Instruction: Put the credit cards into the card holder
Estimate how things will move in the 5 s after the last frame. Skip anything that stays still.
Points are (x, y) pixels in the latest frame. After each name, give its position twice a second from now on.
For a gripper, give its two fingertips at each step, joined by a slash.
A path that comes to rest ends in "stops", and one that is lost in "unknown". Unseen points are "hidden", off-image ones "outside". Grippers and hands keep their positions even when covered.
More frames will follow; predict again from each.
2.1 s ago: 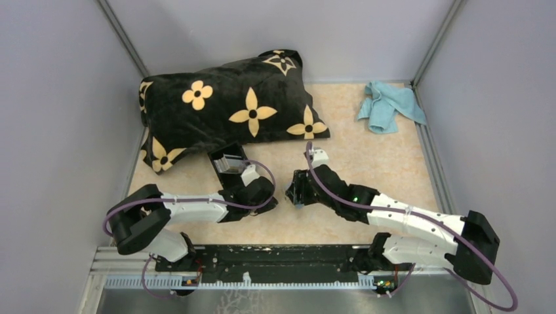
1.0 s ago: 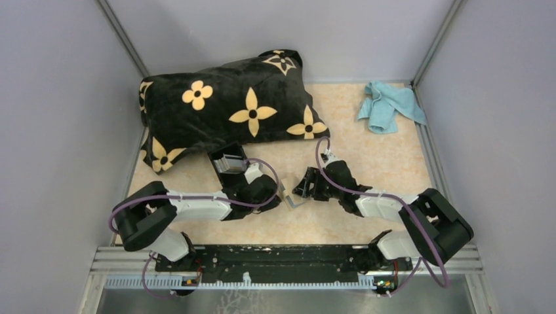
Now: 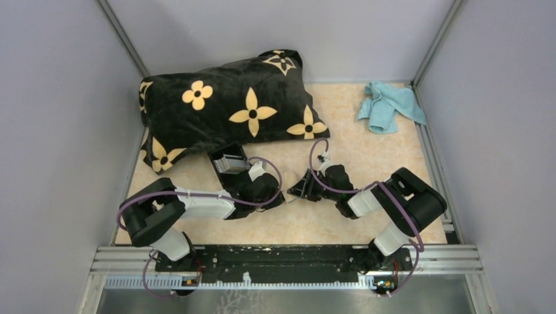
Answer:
beige card holder: (293, 187) (298, 178) hidden hidden hidden hidden (308, 192) stops
robot's left gripper: (281, 202)/(283, 201) (272, 206)/(275, 205) (268, 208)/(270, 208) (265, 210)/(267, 210) (263, 211)/(265, 210) (263, 210)/(265, 209) (276, 204)/(280, 203) (287, 198)/(292, 197) (290, 194)/(296, 194) stops
robot's right gripper: (288, 191)/(293, 193) (298, 185)/(299, 185) (317, 177)/(318, 177) (312, 188)/(313, 187) (307, 199)/(317, 195) (283, 195)/(295, 191) (308, 171)/(319, 169) (313, 175)/(321, 173) (317, 175)/(323, 173) (319, 177)/(323, 176) (322, 177)/(324, 176)

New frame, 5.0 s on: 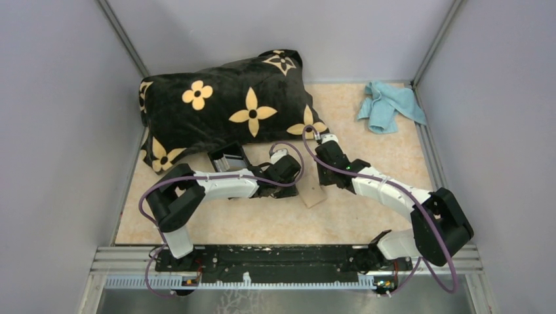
robot's right gripper: (321, 177)/(324, 176) (322, 179)/(325, 178) (323, 180)/(323, 180) (317, 184)/(317, 184) (314, 189)/(314, 189) stops

